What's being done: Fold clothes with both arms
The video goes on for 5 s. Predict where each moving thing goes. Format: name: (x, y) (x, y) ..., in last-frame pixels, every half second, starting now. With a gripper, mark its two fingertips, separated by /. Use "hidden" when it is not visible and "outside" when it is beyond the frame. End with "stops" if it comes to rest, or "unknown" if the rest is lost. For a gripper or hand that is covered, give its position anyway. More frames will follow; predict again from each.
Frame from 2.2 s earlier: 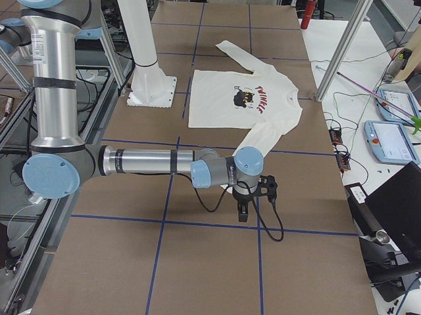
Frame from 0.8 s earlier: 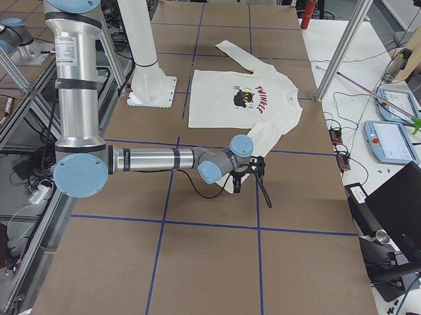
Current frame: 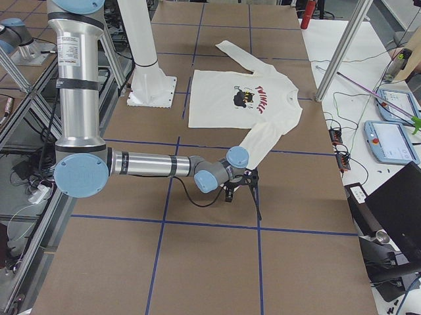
cream long-sleeve printed shirt: (246, 106) (246, 106) (246, 104) (247, 101) (246, 99) stops
robot's left gripper: outside/(239, 3) outside/(239, 3) outside/(239, 3) outside/(239, 3) outside/(239, 3) outside/(239, 3) outside/(240, 3) (247, 13)/(245, 16) (243, 29)/(243, 33) (233, 37)/(234, 40) (227, 38)/(228, 41)
robot's right gripper: (229, 184)/(228, 199) (230, 189)/(229, 191) (239, 166)/(239, 167) (254, 118)/(254, 118) (265, 78)/(265, 79) (261, 63)/(261, 64) (259, 54)/(257, 61) (257, 54)/(252, 68) (253, 76)/(247, 90) (251, 86)/(245, 100) (250, 86)/(244, 101)

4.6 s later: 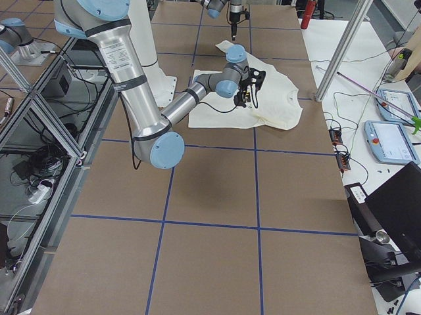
robot's left gripper: (232, 37)/(233, 41) (227, 38)/(228, 41) (225, 40)/(225, 43) (225, 42)/(225, 42) (224, 42)/(224, 42) (243, 52)/(243, 52) (264, 70)/(264, 70) (262, 96)/(262, 96) (259, 99)/(262, 99) (241, 75)/(244, 74) (233, 59)/(234, 59)
robot's right gripper: (251, 86)/(245, 100) (250, 86)/(244, 101) (250, 86)/(244, 101) (250, 87)/(244, 101) (250, 86)/(244, 101) (251, 92)/(245, 107) (252, 109)/(246, 124) (254, 123)/(248, 139) (254, 125)/(248, 141) (242, 113)/(235, 128) (215, 107)/(206, 119)

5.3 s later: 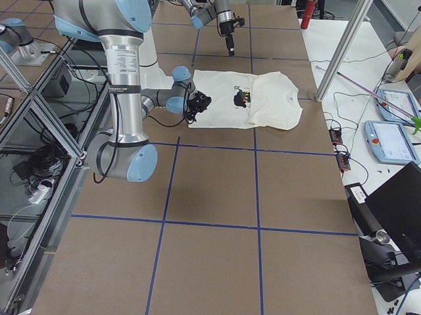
robot's left gripper: (231, 56)/(233, 56) (230, 57)/(232, 56) (230, 56)/(232, 56) (231, 56)/(232, 56) (231, 56)/(233, 56) (231, 56)/(233, 56) (230, 56)/(232, 56) (230, 55)/(232, 55) (222, 58)/(225, 59) (201, 61)/(204, 66) (194, 64)/(198, 70)
robot's right gripper: (205, 110)/(196, 121) (195, 119)/(186, 128) (192, 120)/(184, 129) (192, 121)/(184, 129) (192, 122)/(184, 130) (191, 123)/(184, 129) (189, 124)/(186, 127) (189, 124)/(189, 124) (189, 120)/(189, 120) stops

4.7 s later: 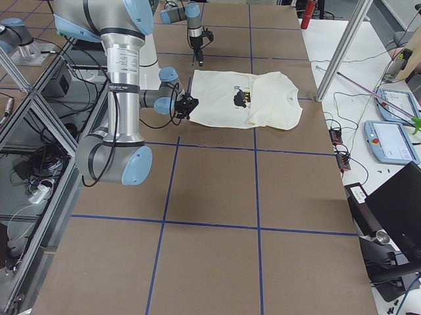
cream long-sleeve printed shirt: (245, 100) (245, 100) (245, 100) (245, 100) (245, 100) (244, 99) (239, 98) (235, 96) (237, 96) (243, 98) (250, 99)
robot's left gripper: (198, 61)/(201, 67) (194, 65)/(197, 71) (194, 68)/(197, 72) (195, 69)/(196, 72) (195, 70)/(196, 72) (195, 71)/(195, 71) (195, 66)/(195, 66) (192, 55)/(192, 55) (190, 52)/(190, 52) (212, 54)/(212, 54) (240, 55)/(240, 55)
robot's right gripper: (188, 119)/(188, 119) (188, 119)/(188, 119) (188, 119)/(188, 119) (188, 119)/(188, 119) (188, 119)/(188, 119) (188, 119)/(188, 119) (189, 116)/(189, 116) (180, 108)/(180, 108) (178, 103)/(178, 103) (202, 104)/(202, 104) (239, 108)/(239, 108)

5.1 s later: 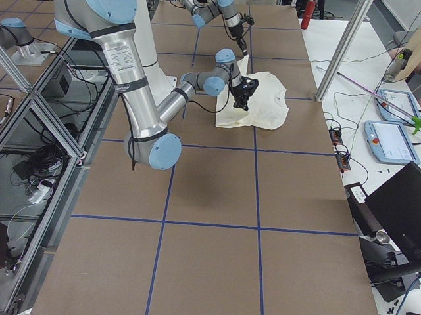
cream long-sleeve printed shirt: (251, 99) (254, 99) (257, 100) (257, 101) (258, 101) (258, 101) (258, 101) (258, 101) (251, 102) (239, 105) (229, 107)
robot's left gripper: (246, 56)/(246, 56) (264, 59)/(264, 59) (271, 64)/(271, 64) (273, 66)/(273, 66) (274, 63)/(276, 63) (271, 63)/(272, 64) (269, 62)/(271, 62) (269, 62)/(271, 62) (269, 61)/(270, 62) (269, 60)/(270, 61) (268, 57)/(269, 58)
robot's right gripper: (248, 110)/(248, 111) (270, 117)/(270, 117) (276, 121)/(276, 121) (278, 123)/(278, 123) (277, 114)/(274, 118) (248, 112)/(244, 118) (239, 117)/(233, 124) (235, 119)/(230, 126) (231, 123)/(231, 123) (218, 113)/(218, 113) (178, 104)/(178, 104)

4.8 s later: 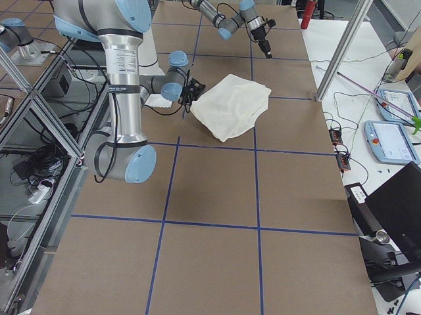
cream long-sleeve printed shirt: (231, 106) (224, 108) (216, 110) (209, 112) (209, 112) (209, 112) (214, 106) (221, 102) (229, 99) (237, 96) (238, 95)
robot's left gripper: (269, 59)/(270, 59) (262, 56)/(264, 55) (244, 60)/(249, 60) (222, 71)/(228, 75) (214, 77)/(218, 81) (216, 79)/(218, 81) (225, 75)/(225, 75) (247, 69)/(247, 69) (271, 74)/(271, 75) (263, 67)/(266, 68) (260, 64)/(263, 65)
robot's right gripper: (193, 105)/(192, 106) (159, 104)/(156, 109) (178, 100)/(169, 111) (217, 100)/(208, 112) (228, 102)/(220, 115) (229, 103)/(220, 115) (229, 102)/(220, 114) (228, 100)/(220, 112) (226, 99)/(218, 111) (219, 97)/(210, 109) (208, 100)/(198, 109)

